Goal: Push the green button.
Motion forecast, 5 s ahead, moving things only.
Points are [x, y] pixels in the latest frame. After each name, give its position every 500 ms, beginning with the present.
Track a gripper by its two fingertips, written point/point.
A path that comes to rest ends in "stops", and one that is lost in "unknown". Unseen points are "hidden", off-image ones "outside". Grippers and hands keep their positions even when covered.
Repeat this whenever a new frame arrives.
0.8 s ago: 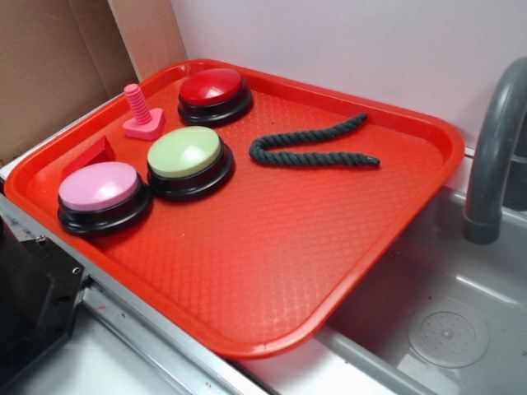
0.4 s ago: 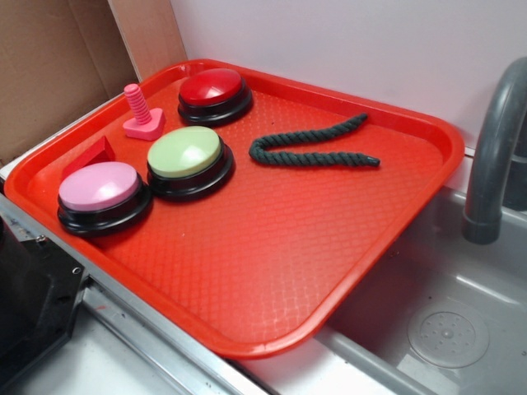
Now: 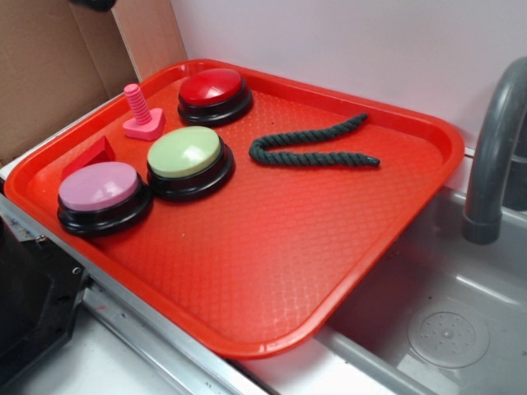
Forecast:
robot's right gripper: [73, 5]/[111, 16] [167, 38]/[216, 56] [164, 94]/[216, 105] [121, 123]/[167, 140] [154, 134]/[194, 155] [173, 143]/[213, 163] [145, 128]/[185, 149] [135, 104]/[177, 125] [131, 98]/[173, 118] [122, 87]/[165, 106] [112, 74]/[155, 92]

